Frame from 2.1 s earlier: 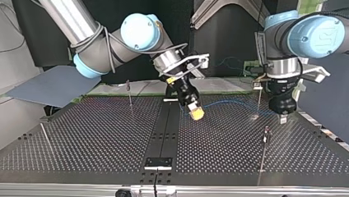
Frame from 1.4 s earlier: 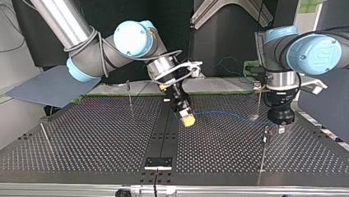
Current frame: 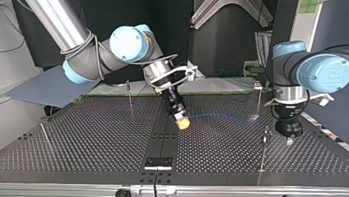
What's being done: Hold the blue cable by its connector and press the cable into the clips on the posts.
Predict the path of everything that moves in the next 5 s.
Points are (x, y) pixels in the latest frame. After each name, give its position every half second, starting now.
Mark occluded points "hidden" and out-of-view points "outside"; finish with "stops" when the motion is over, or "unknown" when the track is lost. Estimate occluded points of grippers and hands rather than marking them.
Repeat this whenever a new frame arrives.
blue cable: (238, 119) (239, 110) (238, 118) (236, 126) (234, 131) (234, 134) (236, 133) (236, 134) (238, 137) (239, 135) (239, 134)
robot's left gripper: (289, 143) (289, 138) (290, 142) (287, 146) (288, 149) (293, 154) (287, 154) (290, 149) (280, 140) (278, 123) (277, 118)
robot's right gripper: (184, 121) (190, 117) (187, 122) (176, 127) (167, 131) (162, 137) (169, 141) (172, 139) stops

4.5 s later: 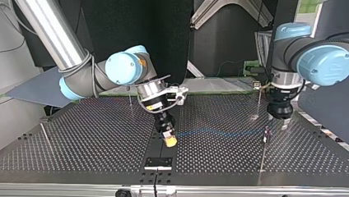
blue cable: (239, 135) (239, 134) (239, 133) (239, 133) (239, 133) (239, 133) (239, 133) (239, 135) (239, 137) (239, 134) (238, 128)
robot's left gripper: (278, 123) (277, 118) (272, 121) (270, 120) (269, 119) (261, 122) (252, 131) (250, 141) (251, 143) (250, 142) (244, 136)
robot's right gripper: (172, 138) (172, 138) (172, 136) (172, 136) (173, 136) (172, 136) (172, 136) (172, 136) (173, 136) (172, 136) (168, 129)

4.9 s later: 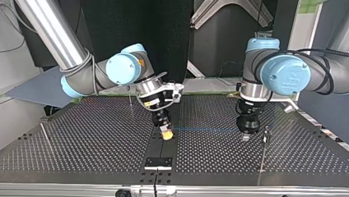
blue cable: (238, 130) (240, 121) (237, 113) stops
robot's left gripper: (246, 139) (231, 125) (213, 109) (212, 105) (214, 105) (214, 106) (214, 106) (214, 109) stops

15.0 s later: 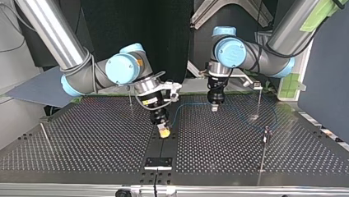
robot's right gripper: (166, 129) (164, 128) (161, 124) (159, 122) stops

